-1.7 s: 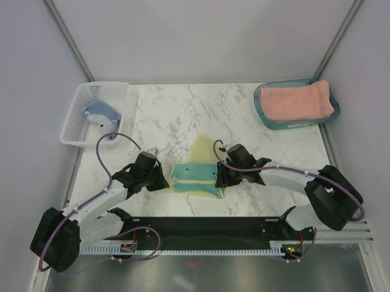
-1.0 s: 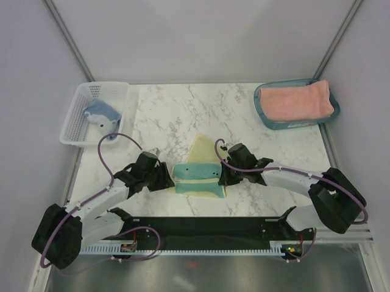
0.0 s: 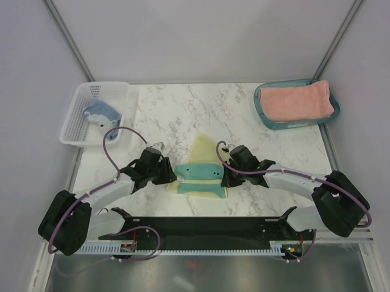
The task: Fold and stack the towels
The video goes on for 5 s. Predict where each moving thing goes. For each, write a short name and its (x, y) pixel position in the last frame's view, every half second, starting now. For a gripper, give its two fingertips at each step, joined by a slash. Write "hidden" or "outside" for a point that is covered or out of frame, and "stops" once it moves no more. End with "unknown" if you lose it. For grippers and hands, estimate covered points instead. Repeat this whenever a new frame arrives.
yellow and teal towel: (201, 170) (203, 165) (205, 160) (209, 159) (210, 159) (206, 155) (207, 137) (207, 145) (209, 152) (209, 155) (209, 156)
robot's left gripper: (169, 179)/(176, 178) (173, 180)/(173, 180) (178, 146)/(178, 146) (173, 131)/(173, 131) (183, 104)/(183, 104) (181, 102)/(181, 102) (184, 92)/(184, 92) (184, 114)/(184, 114) (187, 130)/(187, 130) (192, 145)/(192, 145) (188, 165)/(188, 165)
robot's right gripper: (222, 185)/(222, 185) (222, 184)/(222, 184) (224, 151)/(224, 151) (258, 117)/(258, 117) (230, 98)/(230, 98) (220, 99)/(220, 99) (219, 93)/(219, 93) (229, 107)/(229, 107) (232, 123)/(232, 123) (232, 139)/(232, 139) (234, 159)/(236, 159)

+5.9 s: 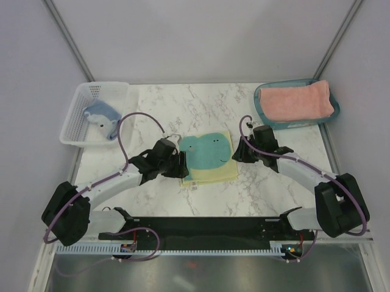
robot's left gripper: (177, 171)/(188, 173) (178, 177)/(189, 177) (183, 182)/(185, 181) (184, 181)/(184, 181) (184, 184)/(184, 184) (180, 184)/(188, 184) stops
robot's right gripper: (233, 157)/(237, 158) (230, 164)/(235, 164) (237, 176)/(237, 176) (238, 178)/(238, 178) (240, 179)/(240, 179) (238, 172)/(240, 173) (236, 173)/(239, 174) (237, 172)/(237, 172) (237, 171)/(237, 171) (234, 171)/(234, 171) (233, 175)/(233, 175)

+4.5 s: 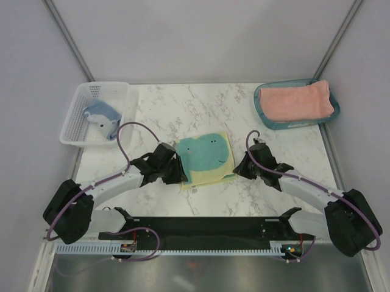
yellow and teal towel: (205, 159) (205, 161) (205, 161) (205, 161) (205, 161) (205, 161) (204, 162) (204, 167) stops
robot's left gripper: (181, 181)/(187, 180) (180, 183)/(186, 182) (176, 183)/(182, 182) (177, 183)/(182, 182) (178, 183)/(182, 182) (180, 182)/(180, 182) (180, 178)/(180, 178) (178, 191)/(178, 191) (178, 191)/(178, 191) (169, 193)/(178, 192) (179, 154)/(188, 153)
robot's right gripper: (234, 171)/(234, 171) (233, 175)/(233, 175) (233, 175)/(233, 175) (232, 176)/(232, 176) (232, 176)/(232, 176) (232, 175)/(232, 175) (232, 173)/(232, 173) (234, 186)/(234, 186) (236, 186)/(236, 186) (236, 189)/(240, 189) (223, 153)/(228, 153)

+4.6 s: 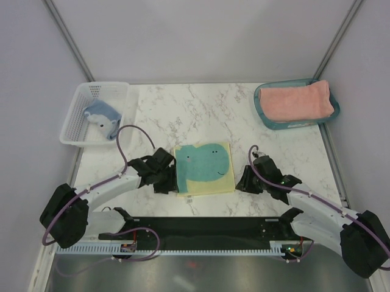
robot's left gripper: (168, 192)/(178, 191) (180, 149)/(189, 148) (180, 152)/(187, 151) (178, 144)/(187, 144) (176, 142)/(185, 142) (181, 145)/(187, 146) (180, 144)/(186, 145) (163, 133)/(173, 132) (170, 181)/(176, 180) (174, 186)/(179, 185) (176, 186)/(177, 186)
robot's right gripper: (236, 188)/(241, 188) (220, 146)/(223, 146) (221, 146)/(224, 146) (225, 138)/(230, 138) (225, 136)/(234, 135) (228, 143)/(234, 142) (227, 145)/(231, 144) (240, 143)/(244, 144) (238, 177)/(241, 179) (228, 188)/(228, 188) (225, 191)/(225, 191)

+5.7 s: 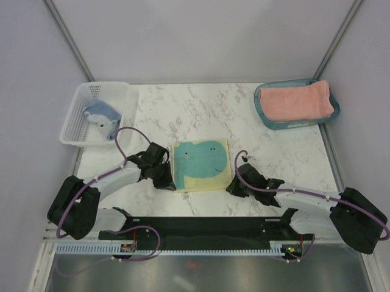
robot's left gripper: (175, 188)/(175, 188) (173, 188)/(173, 188) (174, 192)/(174, 192) (174, 192)/(174, 192) (173, 192)/(175, 192) (169, 162)/(184, 160) (169, 146)/(179, 148) (169, 146)/(177, 148) (168, 144)/(174, 145) (172, 147)/(174, 147) (174, 147)/(174, 147)
robot's right gripper: (227, 190)/(227, 190) (228, 189)/(228, 189) (229, 190)/(229, 190) (228, 183)/(228, 183) (231, 190)/(231, 190) (218, 168)/(230, 168) (215, 138)/(223, 134) (222, 141)/(226, 139) stops

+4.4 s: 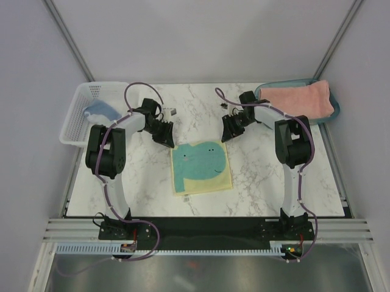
yellow and teal towel: (200, 168) (200, 168) (199, 158) (201, 157) (202, 158) (201, 161) (201, 164) stops
robot's left gripper: (172, 146)/(174, 147) (174, 148)/(174, 148) (177, 133)/(177, 133) (176, 135)/(176, 135) (175, 139)/(175, 139) (172, 147)/(172, 147) (174, 161)/(174, 161) (172, 163)/(172, 163) (173, 170)/(173, 170) (161, 168)/(172, 172) (179, 171)/(186, 171)
robot's right gripper: (222, 141)/(226, 140) (221, 141)/(224, 140) (225, 136)/(225, 136) (228, 129)/(228, 129) (230, 138)/(230, 138) (228, 146)/(228, 146) (229, 160)/(229, 160) (228, 166)/(228, 166) (229, 171)/(229, 171) (231, 174)/(235, 173) (226, 169)/(228, 169)

